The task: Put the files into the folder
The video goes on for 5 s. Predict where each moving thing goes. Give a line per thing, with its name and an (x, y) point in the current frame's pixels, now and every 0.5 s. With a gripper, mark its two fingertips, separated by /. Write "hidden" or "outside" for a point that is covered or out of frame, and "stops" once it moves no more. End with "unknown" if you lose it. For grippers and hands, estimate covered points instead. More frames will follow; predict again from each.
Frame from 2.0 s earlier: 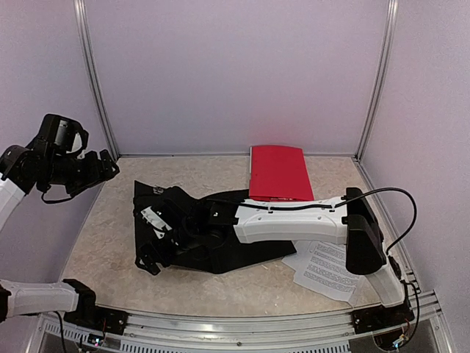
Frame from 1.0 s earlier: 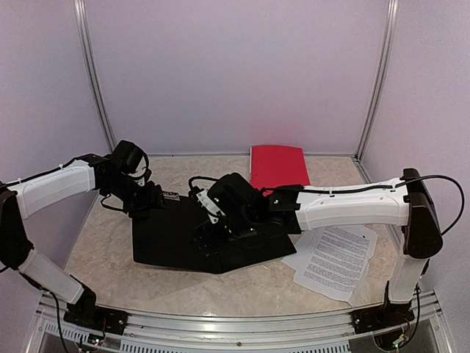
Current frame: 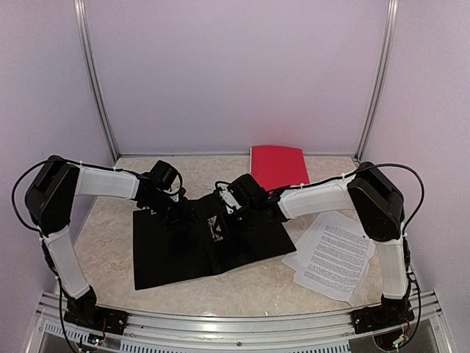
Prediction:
robot's left gripper: (186, 228)/(200, 222) (196, 221)/(206, 216) (204, 217)/(210, 213) (206, 215)/(213, 212) (211, 218)/(217, 216) (211, 218)/(218, 217) (207, 217)/(219, 216) (208, 222)/(217, 220) stops
robot's right gripper: (214, 230)/(222, 228) (219, 231)/(224, 229) (224, 232)/(227, 231) (222, 233)/(227, 233) (226, 234)/(230, 234) (231, 238)/(235, 238) (232, 239)/(235, 238) (233, 240)/(237, 240) (235, 241)/(238, 240) (231, 237)/(234, 236) (217, 234)/(222, 233)

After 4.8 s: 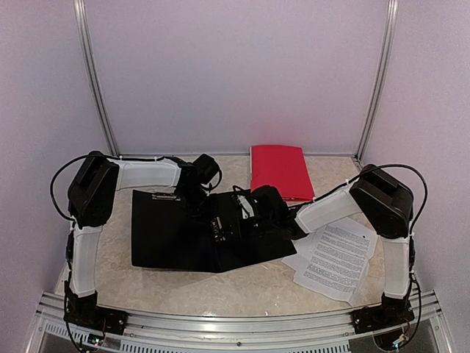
robot's right gripper: (219, 233)/(224, 233) (212, 231)/(217, 231) (212, 234)/(217, 233) (214, 234)/(217, 234) (215, 235)/(217, 234) (218, 236)/(218, 236) (218, 237)/(218, 237) (217, 238)/(217, 238) (219, 239)/(219, 239) (222, 247)/(227, 246) (219, 244)/(226, 243)

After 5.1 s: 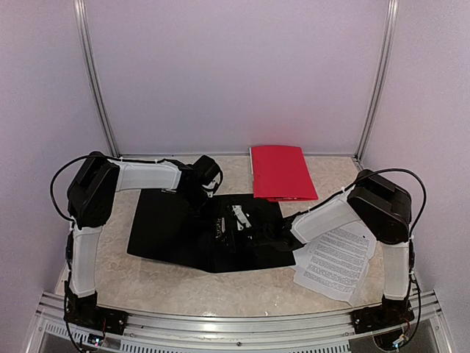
robot's right gripper: (218, 242)/(225, 240) (219, 242)/(226, 239) (217, 240)/(224, 235) (215, 239)/(221, 232) (216, 242)/(219, 233) (217, 239)/(217, 232) (221, 240)/(221, 235) (221, 237)/(221, 237) stops

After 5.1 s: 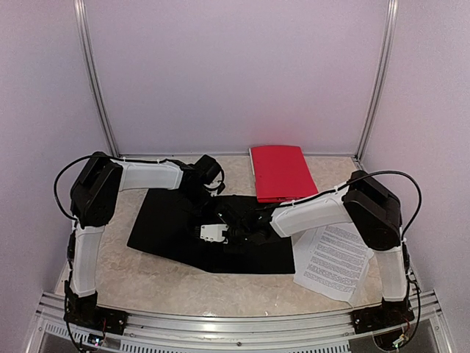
black folder: (210, 230) (214, 230) (218, 229) (220, 229) (222, 228) (225, 227) (226, 228) stops
robot's left gripper: (219, 222)/(219, 222) (221, 222)/(221, 222) (225, 220)/(226, 220) (227, 219)/(228, 220) stops
robot's right gripper: (224, 239)/(224, 239) (226, 238)/(226, 238) (232, 236)/(232, 236) (236, 234)/(236, 234) (236, 231)/(236, 231) (240, 232)/(240, 232) (241, 233)/(241, 233) (242, 233)/(242, 233) (244, 231)/(244, 231) stops

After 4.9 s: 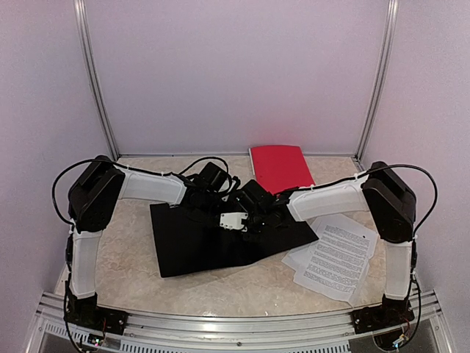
black folder: (228, 229) (228, 227) (223, 226) (221, 226) (222, 228) (223, 229) (225, 230) (227, 231) (224, 233) (221, 236) (220, 237)
robot's left gripper: (229, 219)/(229, 219) (228, 219)/(228, 219) (225, 218)/(226, 218) (225, 218)/(225, 218) (224, 220)/(224, 220) (225, 221)/(225, 221) (225, 221)/(225, 221) (226, 220)/(226, 221) (222, 220)/(223, 220) (218, 220)/(218, 221) (191, 224)/(209, 228)
robot's right gripper: (243, 228)/(243, 228) (241, 232)/(241, 232) (234, 235)/(234, 235) (232, 236)/(232, 236) (233, 237)/(233, 237) (236, 235)/(236, 235) (239, 234)/(239, 234) (243, 231)/(243, 231) (238, 233)/(238, 231) (233, 240)/(236, 226) (232, 230)/(245, 216)

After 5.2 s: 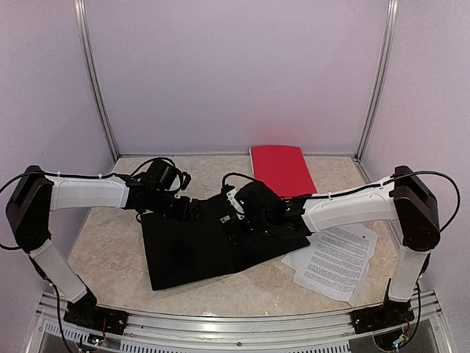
black folder: (220, 236) (220, 236) (219, 235) (216, 236) (214, 248) (223, 263) stops
robot's left gripper: (179, 214)/(202, 215) (168, 203)/(192, 202) (168, 206)/(192, 204) (171, 217)/(194, 215) (168, 221)/(190, 222) (190, 232)/(206, 241) (206, 242)/(215, 255) (215, 253)/(218, 269) (218, 252)/(219, 260) (214, 240)/(215, 253) (216, 222)/(218, 245)
robot's right gripper: (225, 228)/(244, 215) (222, 227)/(240, 217) (222, 235)/(236, 227) (222, 240)/(232, 235) (230, 246)/(234, 241) (237, 258)/(238, 251) (241, 246)/(246, 231) (242, 242)/(248, 238) (245, 253)/(249, 251) stops

